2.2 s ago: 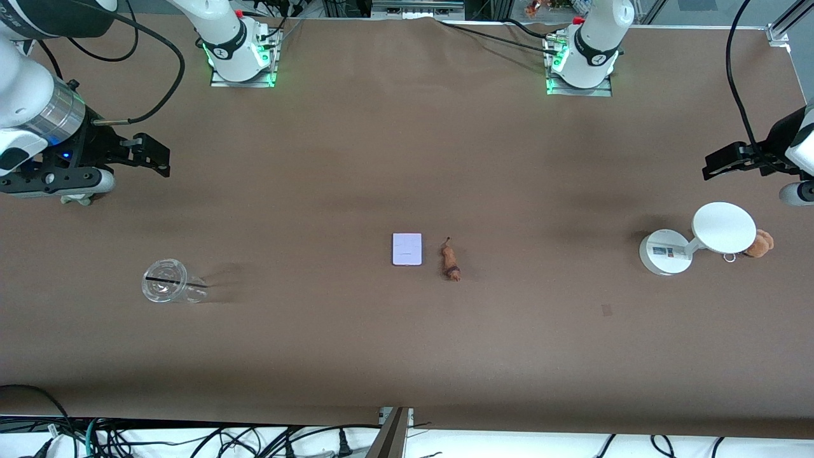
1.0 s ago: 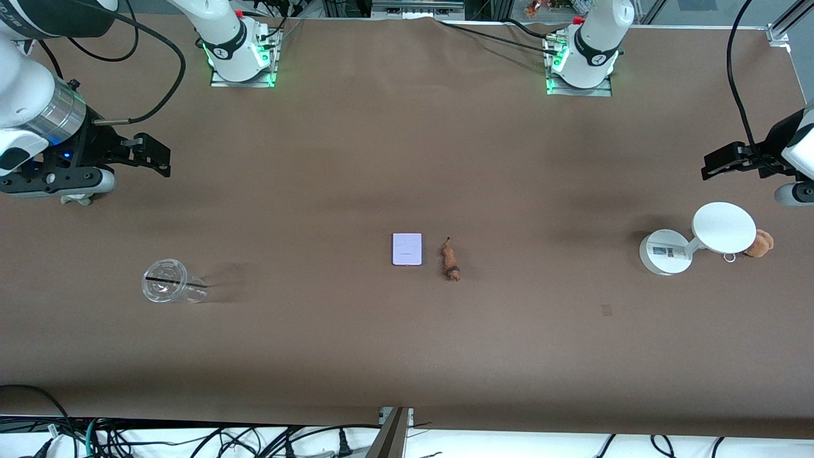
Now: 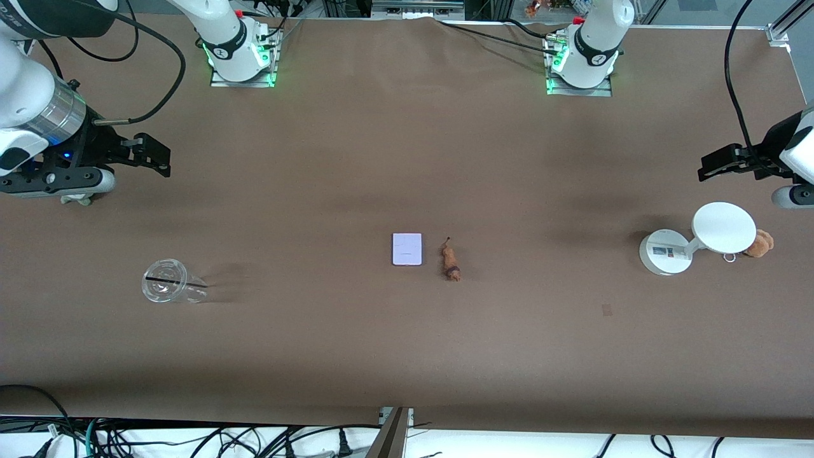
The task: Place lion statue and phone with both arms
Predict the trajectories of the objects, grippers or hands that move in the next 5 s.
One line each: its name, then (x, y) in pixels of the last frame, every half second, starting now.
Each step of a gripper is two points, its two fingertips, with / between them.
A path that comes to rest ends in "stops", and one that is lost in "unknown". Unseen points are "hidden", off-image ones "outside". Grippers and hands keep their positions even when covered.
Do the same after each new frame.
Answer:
robot's left gripper: (701, 176)/(753, 174) (695, 183)/(745, 181) (679, 188)/(727, 188) (596, 218)/(640, 218) (495, 237)/(535, 233) (453, 251)/(490, 246) (432, 255)/(466, 251) (429, 259)/(463, 257) (436, 263)/(453, 262) (443, 271)/(456, 270) (485, 280)/(498, 279)

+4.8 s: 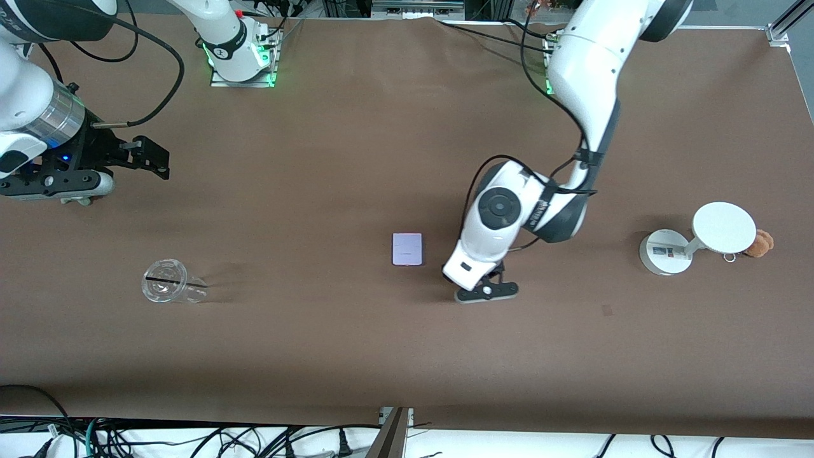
small brown lion statue: hidden hidden (585, 273) (612, 266) (627, 259) stops
lavender folded phone: (407, 249) (407, 249) (407, 249) (407, 249) (407, 249) (407, 249) (407, 249) (407, 249) hidden (399, 254) (365, 266)
robot's left gripper: (460, 282)/(473, 281) (513, 282)/(526, 281) (582, 272)/(595, 271) (614, 265)/(626, 264) (619, 257)/(630, 256) (617, 255)/(629, 255) (619, 256)/(631, 255) (615, 257)/(643, 255) (616, 233)/(653, 230) (663, 209)/(708, 204) (709, 193)/(759, 184)
robot's right gripper: (110, 176)/(163, 173) (110, 176)/(163, 173) (128, 180)/(179, 175) (231, 219)/(272, 209) (347, 238)/(383, 237) (379, 250)/(413, 252) (389, 253)/(422, 255) (393, 251)/(425, 253) (394, 253)/(422, 254) (382, 259)/(410, 261) (350, 273)/(380, 271)

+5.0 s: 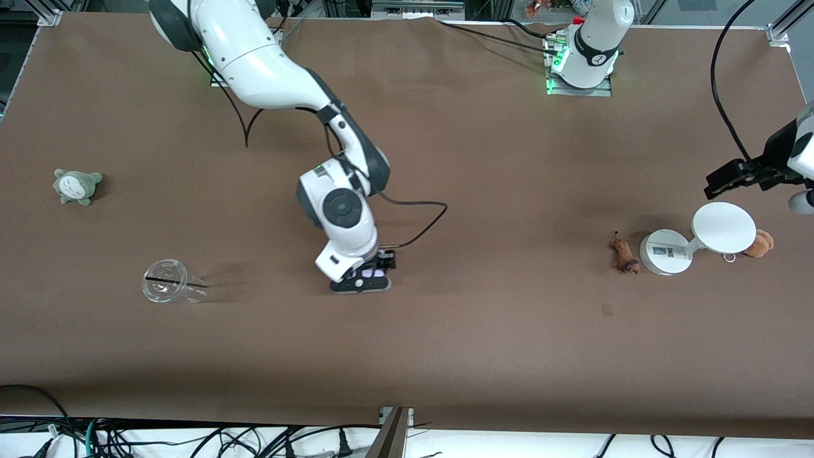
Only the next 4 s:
lavender folded phone: (370, 265) (309, 279) (264, 290) stops
robot's right gripper: (353, 271)/(383, 269) (287, 290)/(316, 282) (242, 299)/(271, 290) (240, 296)/(268, 290) (240, 291)/(270, 287) (223, 284)/(259, 278) (179, 235)/(220, 229) (140, 179)/(186, 173) (131, 171)/(179, 165)

